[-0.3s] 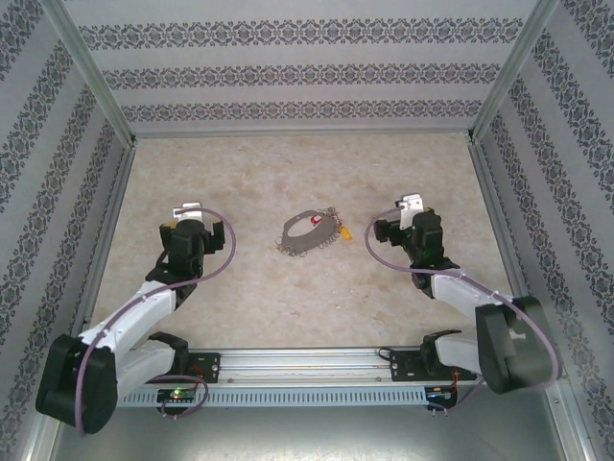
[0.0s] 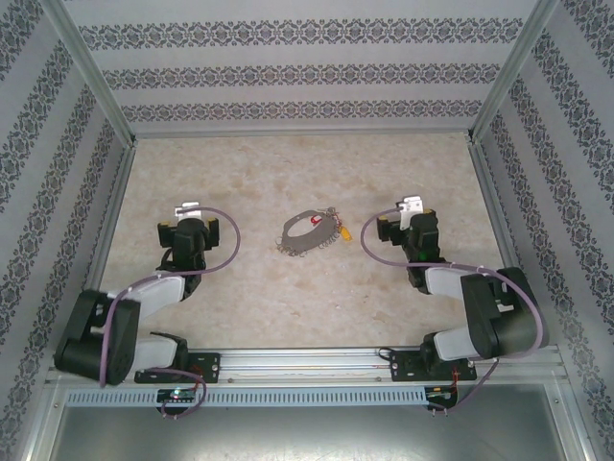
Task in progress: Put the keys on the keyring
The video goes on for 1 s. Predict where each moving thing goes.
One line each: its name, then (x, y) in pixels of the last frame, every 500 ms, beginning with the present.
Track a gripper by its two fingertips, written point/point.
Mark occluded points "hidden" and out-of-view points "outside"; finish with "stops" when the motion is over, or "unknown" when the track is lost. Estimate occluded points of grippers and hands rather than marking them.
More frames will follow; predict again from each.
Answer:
robot's right gripper: (386, 216)/(419, 211) (399, 209)/(432, 210) (399, 208)/(432, 209)

